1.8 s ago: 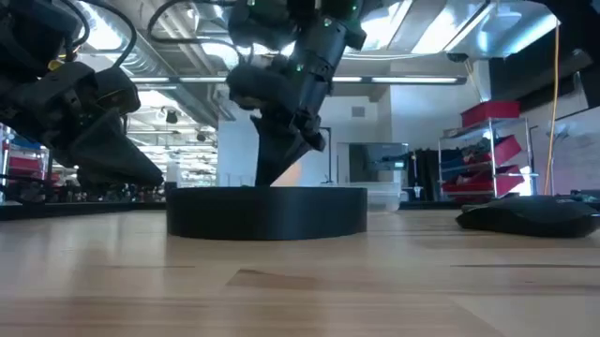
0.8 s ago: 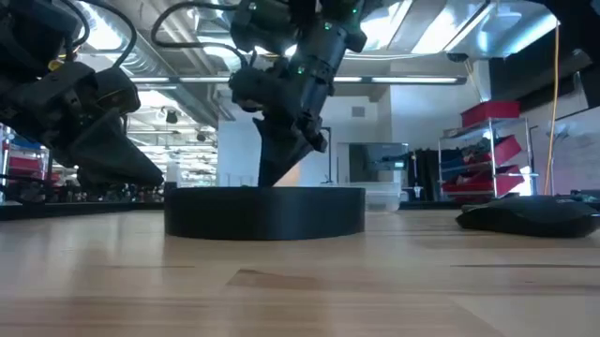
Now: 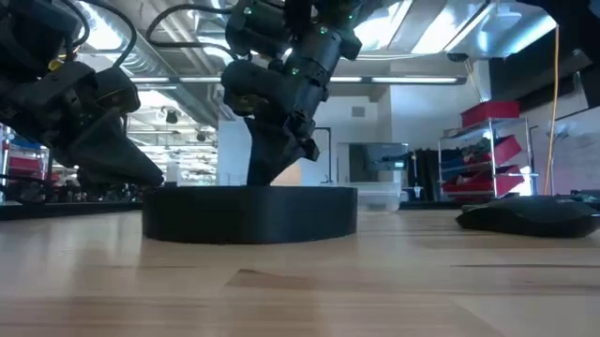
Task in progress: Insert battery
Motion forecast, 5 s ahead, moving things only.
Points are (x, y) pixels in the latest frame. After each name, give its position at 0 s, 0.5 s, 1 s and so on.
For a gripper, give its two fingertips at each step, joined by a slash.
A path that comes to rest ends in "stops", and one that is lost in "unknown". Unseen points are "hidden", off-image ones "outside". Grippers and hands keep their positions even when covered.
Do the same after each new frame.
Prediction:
black round wall clock: (250, 214) (249, 214) (249, 214) (249, 214) (261, 206) (272, 181) (257, 150) (256, 144) (269, 130) (288, 118) (290, 132)
left gripper: (163, 181)/(161, 174) (170, 168)/(168, 160) (167, 173)/(165, 167) (166, 159)/(162, 151) (165, 151)/(160, 142) outside (98, 120)/(157, 81) (149, 143)/(168, 104) (194, 131)/(189, 100) (221, 94)/(215, 81) (234, 99)/(221, 98)
right gripper: (248, 199)/(253, 199) (247, 197)/(252, 197) (261, 88)/(268, 88) (296, 169)/(290, 158) (315, 205)/(301, 187) (305, 160)/(292, 145) (288, 97)/(277, 88) (293, 88)/(282, 80) (304, 53)/(294, 51) (317, 9)/(306, 15) outside

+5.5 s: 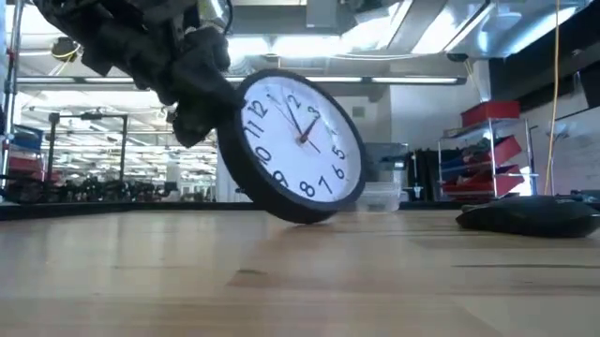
black round wall clock: (292, 146) (264, 154) (236, 159) (225, 148) (225, 145) (234, 163) (231, 175) (187, 184) (204, 175) (221, 166) (207, 170)
left gripper: (246, 103)/(228, 114) (199, 145)/(182, 149) (162, 126)/(150, 130) (163, 93)/(147, 110) (176, 85)/(158, 110) (190, 117)/(176, 139) (137, 198)/(141, 192) (71, 227)/(86, 206) (113, 172)/(118, 169) (155, 116)/(150, 133) (134, 135)/(134, 139)
right gripper: outside (380, 36)/(384, 35) outside outside (268, 128)/(274, 129) (276, 119)/(281, 120) (272, 112)/(277, 113) (279, 132)/(284, 133) (274, 116)/(278, 117) (268, 100)/(273, 101) (260, 114)/(264, 115)

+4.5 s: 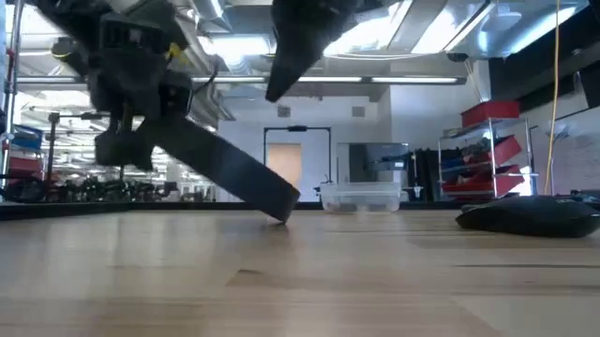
black round wall clock: (221, 166) (207, 170) (194, 185) (200, 206) (256, 210) (317, 221) (318, 222) (259, 212) (242, 209) stops
left gripper: (155, 116)/(150, 133) (134, 135)/(134, 139) (116, 150)/(119, 145) (160, 162)/(163, 159) (234, 178)/(238, 175) (214, 96)/(219, 99) (123, 64)/(144, 111) (122, 45)/(147, 102) (106, 53)/(125, 100) (77, 11)/(117, 54) (111, 21)/(132, 68)
right gripper: (268, 100)/(273, 101) (260, 114)/(264, 115) (256, 130)/(261, 131) (296, 133)/(301, 133) (363, 120)/(368, 121) (416, 101)/(421, 102) (526, 115)/(534, 112) (306, 73)/(312, 71) (316, 74)/(322, 73) (402, 77)/(407, 74) (446, 67)/(448, 56)

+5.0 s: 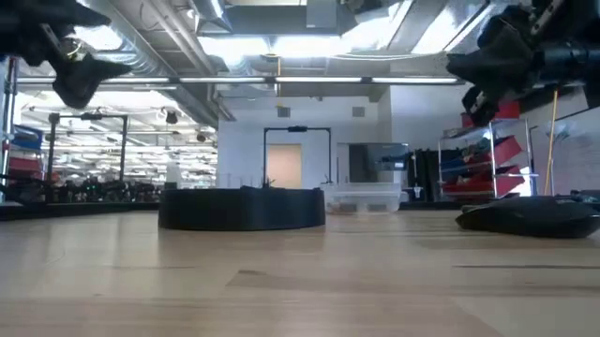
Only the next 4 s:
left gripper: (111, 21)/(132, 68) (132, 36)/(157, 81) (144, 60)/(164, 94) (144, 66)/(163, 99) stops
right gripper: (446, 67)/(448, 56) (447, 57)/(451, 55) (448, 80)/(450, 71) (457, 126)/(460, 122) (468, 79)/(471, 75) (470, 74)/(473, 69) (482, 64)/(485, 60) (493, 56)/(495, 53) (498, 52)/(501, 49)

